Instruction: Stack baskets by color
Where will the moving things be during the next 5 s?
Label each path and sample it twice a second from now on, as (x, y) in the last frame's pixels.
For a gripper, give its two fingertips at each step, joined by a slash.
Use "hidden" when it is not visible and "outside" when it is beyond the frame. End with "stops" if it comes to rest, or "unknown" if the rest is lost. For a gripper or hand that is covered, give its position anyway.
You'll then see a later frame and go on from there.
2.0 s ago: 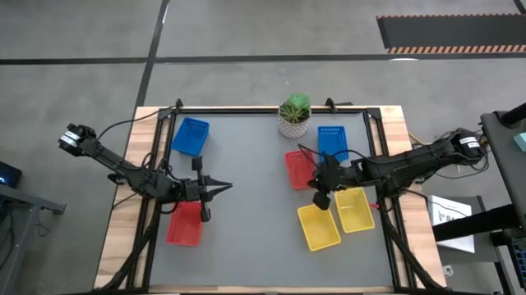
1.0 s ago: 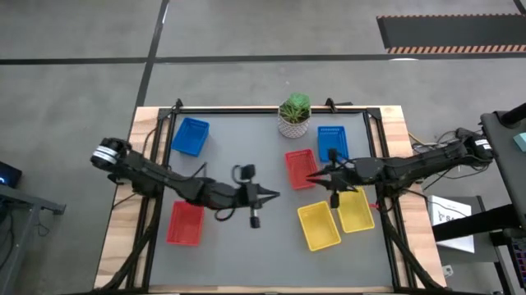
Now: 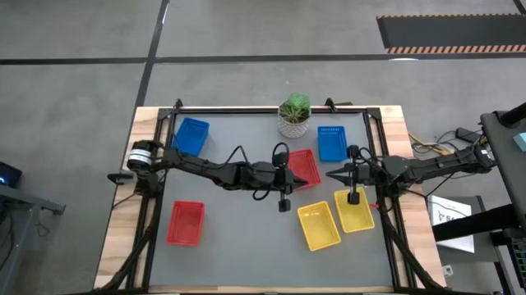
red basket: (302, 169) (302, 169) (302, 169) (302, 169) (302, 169) (302, 169) (302, 169) (303, 168) (301, 169) (290, 179) (280, 189)
robot's left gripper: (307, 182)/(307, 182) (310, 182)/(310, 182) (319, 186)/(319, 187) (309, 179)/(310, 186) (315, 179)/(315, 186) (313, 181)/(314, 188) (311, 181)/(312, 188) (311, 183)/(311, 186) (311, 182)/(311, 182) (308, 182)/(308, 182) (292, 192)/(292, 192)
robot's right gripper: (329, 172)/(329, 172) (330, 172)/(330, 172) (338, 173)/(338, 173) stops

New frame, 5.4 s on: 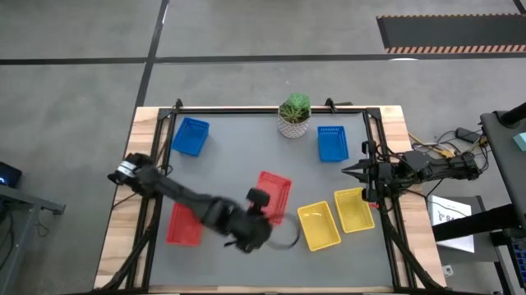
red basket: (271, 197) (234, 217) (198, 223) (185, 222) stops
robot's left gripper: (269, 220)/(269, 220) (228, 240)/(228, 240) (189, 255)/(189, 255) (182, 241)/(182, 241) (186, 242)/(186, 242) (186, 240)/(186, 243) (185, 248)/(184, 252) (162, 235)/(162, 235) (167, 233)/(167, 233) (170, 231)/(170, 231) (224, 227)/(224, 227)

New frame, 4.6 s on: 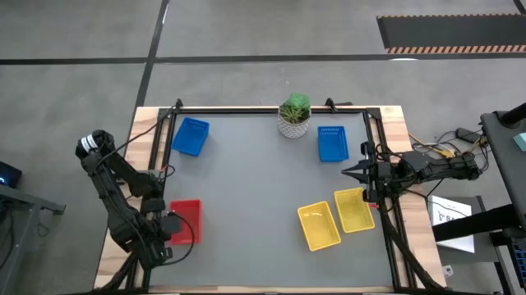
blue perforated basket: (333, 143) (333, 143) (333, 143) (333, 143) (333, 143) (333, 143) (333, 143) (333, 143) (333, 144) (332, 147) (314, 155)
robot's left gripper: (171, 231)/(171, 231) (235, 236)/(235, 236) (259, 210)/(259, 210) (259, 173)/(259, 173) (259, 174)/(259, 174) (261, 166)/(261, 166) (241, 146)/(241, 146) (241, 146)/(241, 146) (242, 146)/(242, 146) (245, 149)/(245, 149) (254, 161)/(254, 161)
robot's right gripper: (340, 173)/(340, 173) (339, 174)/(339, 174) (340, 169)/(340, 169) (329, 172)/(329, 172) (344, 166)/(344, 166) (340, 168)/(340, 168) (334, 165)/(337, 162) (329, 164)/(330, 155) (323, 159)/(324, 152) (317, 159)/(317, 158) (303, 167)/(303, 167)

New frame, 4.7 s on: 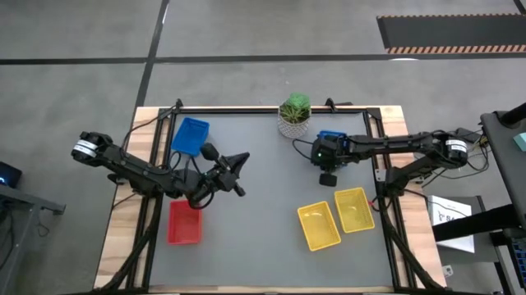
blue perforated basket: (331, 148) (303, 159) (287, 165) (280, 168) stops
robot's left gripper: (249, 153)/(249, 153) (254, 161)/(254, 161) (255, 165)/(255, 165) (255, 168)/(255, 168) (265, 190)/(265, 190) (283, 196)/(283, 196) (281, 199)/(281, 199) (279, 204)/(279, 204) (282, 185)/(280, 188) (288, 182)/(285, 191) (288, 183)/(285, 190)
robot's right gripper: (316, 162)/(316, 162) (290, 172)/(290, 171) (262, 182)/(262, 179) (266, 194)/(266, 186) (297, 199)/(296, 191) (318, 190)/(318, 184) stops

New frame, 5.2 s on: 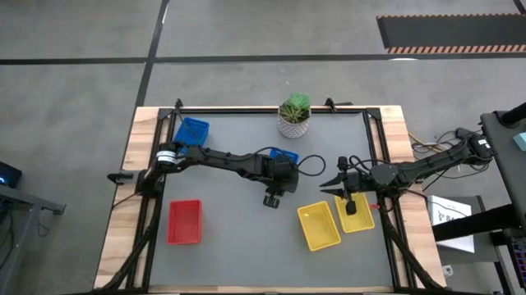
blue perforated basket: (280, 168) (260, 157) (215, 139) (193, 134) (190, 133) (193, 138) stops
robot's left gripper: (287, 185)/(286, 188) (269, 176)/(269, 176) (223, 159)/(223, 159) (200, 149)/(200, 149) (196, 148)/(196, 148) (202, 150)/(201, 151) (205, 143)/(206, 149) (244, 168)/(245, 174) (259, 182)/(261, 187) stops
robot's right gripper: (321, 189)/(321, 186) (321, 189)/(321, 186) (321, 189)/(320, 186) (321, 189)/(321, 186) (321, 189)/(321, 186) (321, 189)/(321, 186) (321, 189)/(321, 186) (320, 190)/(320, 187) (320, 191)/(319, 188) (332, 214)/(332, 214) (349, 229)/(349, 229)

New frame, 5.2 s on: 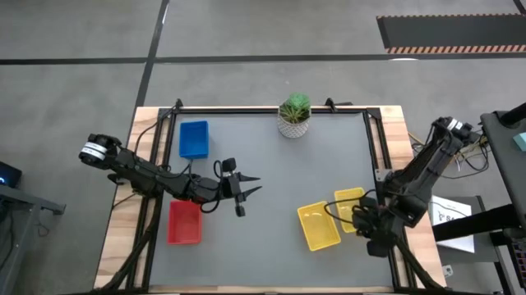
yellow basket: (354, 210) (354, 210) (354, 210) (354, 209) (354, 205) (348, 199) (332, 208) (321, 222) stops
robot's right gripper: (357, 237)/(357, 237) (374, 247)/(372, 238) (372, 244)/(370, 235) (361, 237)/(359, 228) (359, 231)/(359, 231) (356, 215)/(356, 215) (341, 230)/(341, 230) (330, 246)/(330, 246) (331, 245)/(331, 245) stops

